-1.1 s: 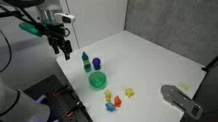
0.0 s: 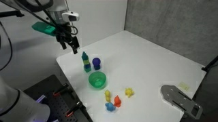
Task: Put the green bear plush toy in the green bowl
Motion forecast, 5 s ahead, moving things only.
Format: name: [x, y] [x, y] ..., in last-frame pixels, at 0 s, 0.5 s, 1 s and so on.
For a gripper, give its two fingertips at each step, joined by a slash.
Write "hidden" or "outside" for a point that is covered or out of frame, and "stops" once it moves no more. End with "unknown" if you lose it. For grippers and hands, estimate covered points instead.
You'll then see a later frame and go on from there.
dark green toy: [85, 56] [85, 56] [85, 56] [85, 56] [85, 56] [85, 56] [88, 53] [92, 60] [95, 70] [98, 79] [98, 82]
gripper: [75, 54]/[65, 50] [81, 50]/[71, 47] [85, 50]/[76, 47] [88, 52]/[79, 50] [88, 54]/[79, 53] [86, 55]/[83, 55] [88, 52]/[86, 51] [98, 57]/[96, 57] [100, 71]/[99, 70] [99, 78]/[97, 77] [99, 81]/[98, 80]

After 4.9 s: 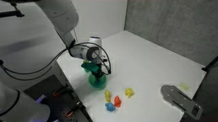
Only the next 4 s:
dark green toy: [98, 82] [100, 82] [103, 80] [106, 79] [109, 78] stops
translucent green bowl: [97, 80] [98, 80] [102, 79] [105, 78] [109, 77] stops
gripper: [98, 81]/[97, 80] [102, 80]/[101, 80] [108, 77]/[107, 77] [112, 74]/[110, 73] [113, 75]/[108, 73] [114, 67]/[107, 63] [108, 56]/[101, 51] [106, 46]/[97, 41] [100, 43]/[92, 38]

